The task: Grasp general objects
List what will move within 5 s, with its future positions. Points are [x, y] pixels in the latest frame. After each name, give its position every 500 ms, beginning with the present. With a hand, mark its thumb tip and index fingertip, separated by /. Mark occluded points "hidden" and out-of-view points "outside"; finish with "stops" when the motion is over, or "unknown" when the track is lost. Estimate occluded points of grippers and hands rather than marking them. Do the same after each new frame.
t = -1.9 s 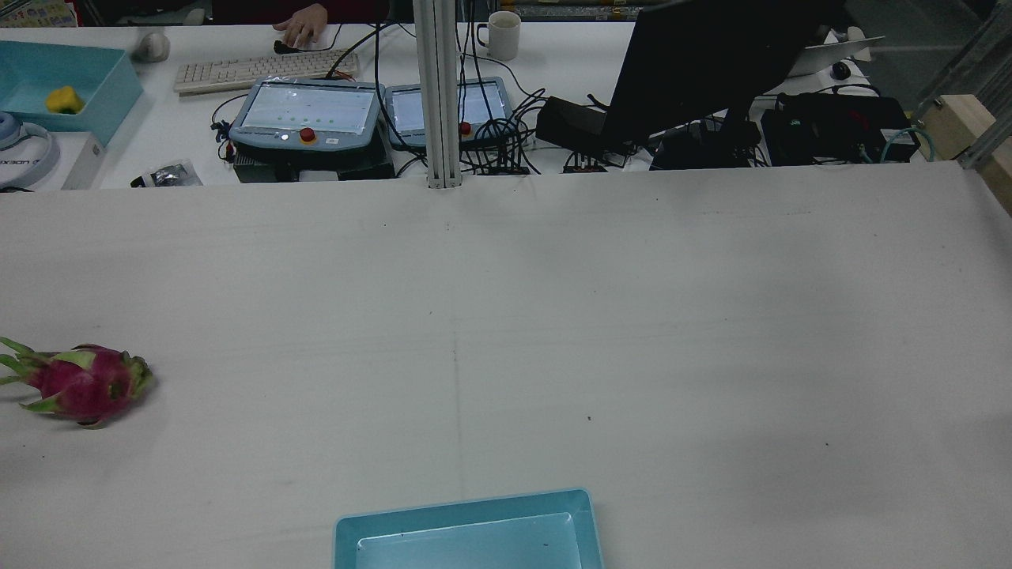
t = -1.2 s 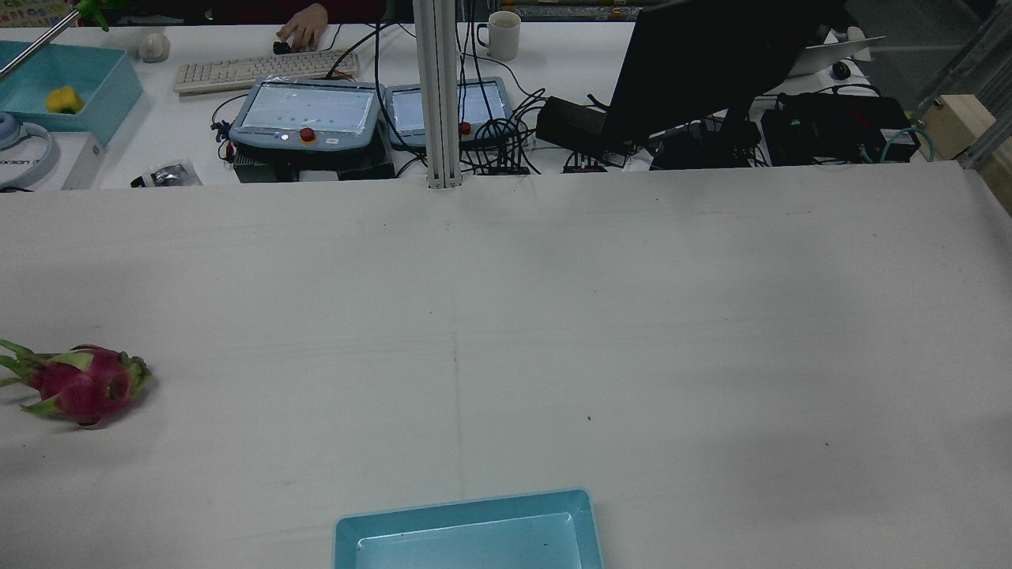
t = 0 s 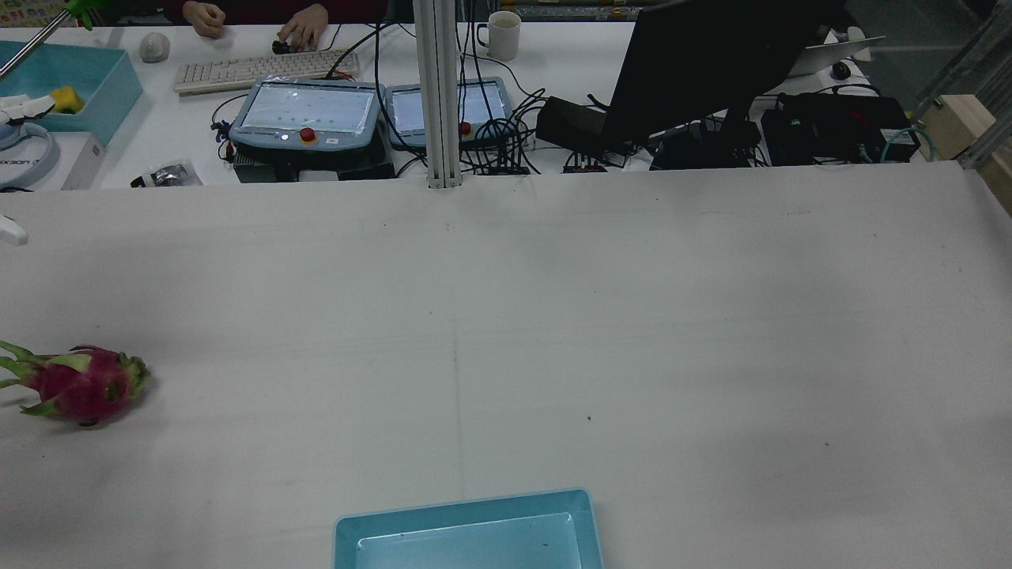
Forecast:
pink dragon fruit: [84, 386] [84, 386] [84, 386] [84, 386] [84, 386] [84, 386] [84, 386] [84, 386] [88, 386] [101, 388] [107, 391]
five-fingered robot hand: [25, 239]/[54, 104] outside outside [14, 409]/[75, 274] [5, 407]/[50, 289] [25, 417]/[73, 297] [46, 427]/[89, 308] [59, 437]/[99, 314] [70, 447]/[105, 316] [86, 456]/[112, 322] [96, 450]/[114, 325]

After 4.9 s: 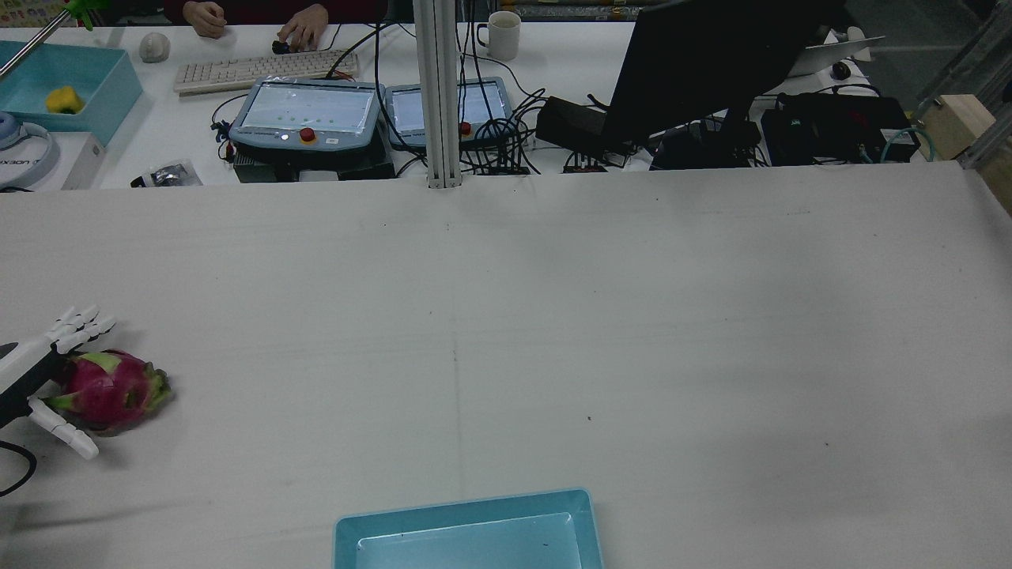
pink dragon fruit: [107, 390] [107, 391] [105, 392] [98, 369] [107, 320] [121, 265] [174, 274] [270, 339] [340, 440] [417, 470] [476, 495]
five-fingered robot hand: [95, 454]/[115, 322] [103, 433]/[109, 340] [110, 415]/[101, 355] [103, 390]/[90, 339] [105, 333]/[107, 290] [102, 271]/[124, 236] [116, 294]/[208, 235] [186, 374]/[323, 299] [254, 483]/[387, 394] [339, 517]/[447, 415] [405, 545]/[492, 433]

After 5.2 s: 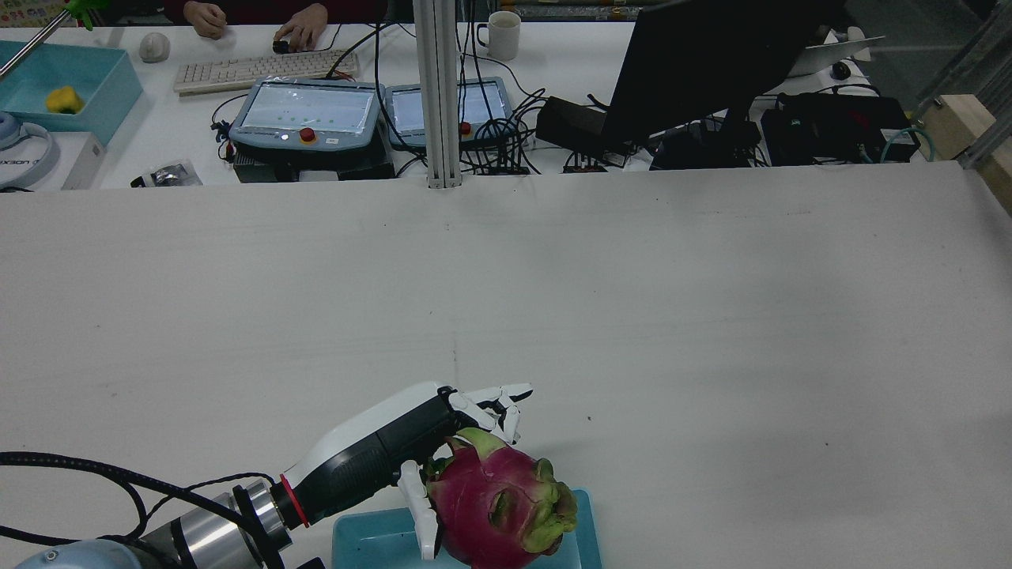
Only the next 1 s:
pink dragon fruit: [496, 504] [504, 503] [524, 513]
five-fingered robot hand: [428, 555]/[506, 439] [442, 550]/[509, 438] [449, 551]/[541, 428]

